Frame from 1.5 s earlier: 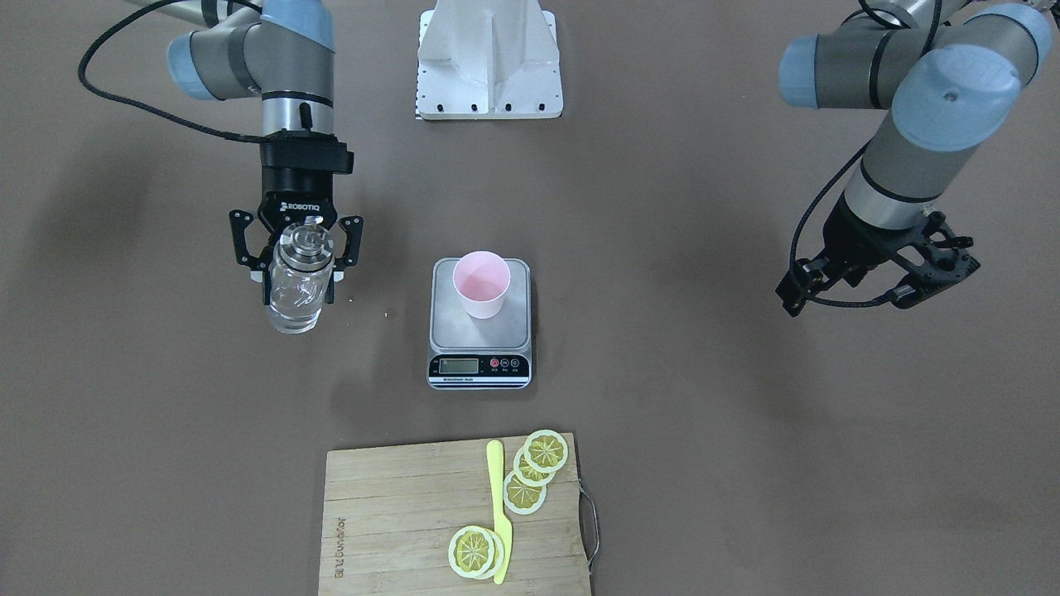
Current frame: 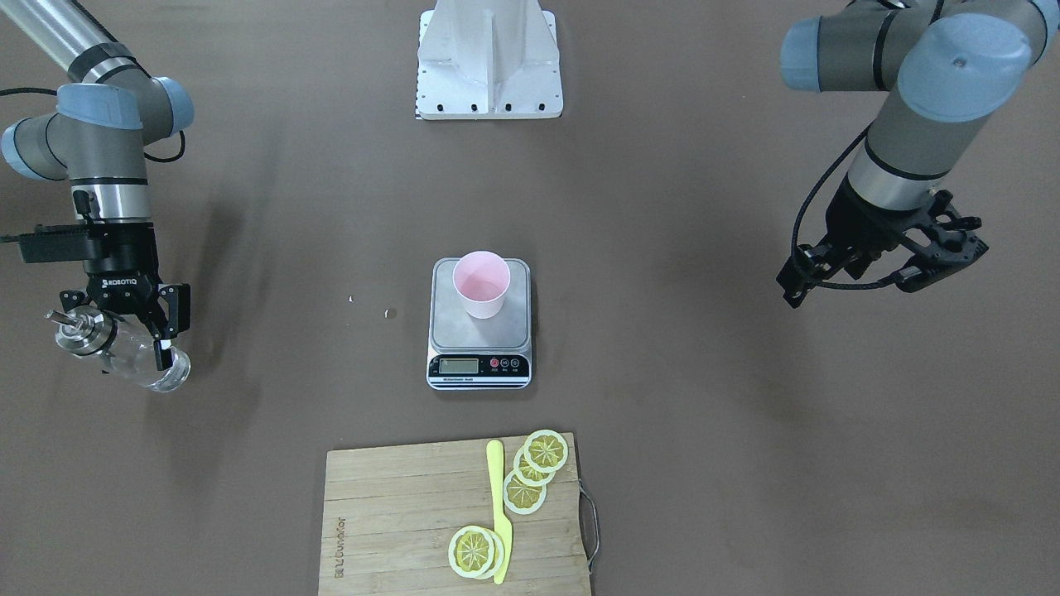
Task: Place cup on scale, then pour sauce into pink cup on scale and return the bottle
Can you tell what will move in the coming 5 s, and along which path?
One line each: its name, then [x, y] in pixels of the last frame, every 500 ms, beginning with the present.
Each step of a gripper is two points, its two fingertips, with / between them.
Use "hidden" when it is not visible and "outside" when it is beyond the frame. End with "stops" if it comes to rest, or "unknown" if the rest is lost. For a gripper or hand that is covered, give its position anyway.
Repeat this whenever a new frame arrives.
robot's left gripper: [848, 276]/[791, 301] [847, 275]/[790, 300] [847, 275]/[791, 300] [848, 275]/[791, 301] [849, 276]/[793, 302] [850, 277]/[794, 302] [850, 275]/[794, 301] [851, 275]/[794, 301] [851, 275]/[794, 301] [845, 277]/[788, 302] [880, 287]/[817, 307]
robot's right gripper: [162, 369]/[113, 371] [161, 377]/[112, 379] [160, 378]/[110, 381] [169, 372]/[120, 377] [183, 366]/[124, 372] [184, 348]/[115, 357] [152, 320]/[82, 328] [144, 260]/[78, 273] [66, 214]/outside outside outside

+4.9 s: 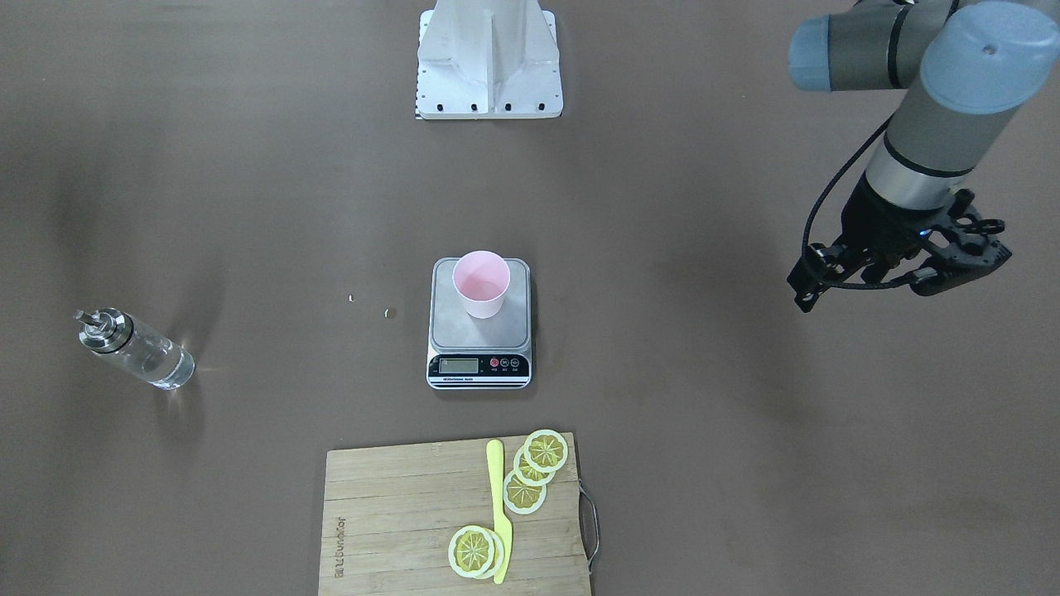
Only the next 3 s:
robot's left gripper: [862, 283]/[800, 305] [997, 289]/[930, 301] outside outside stops

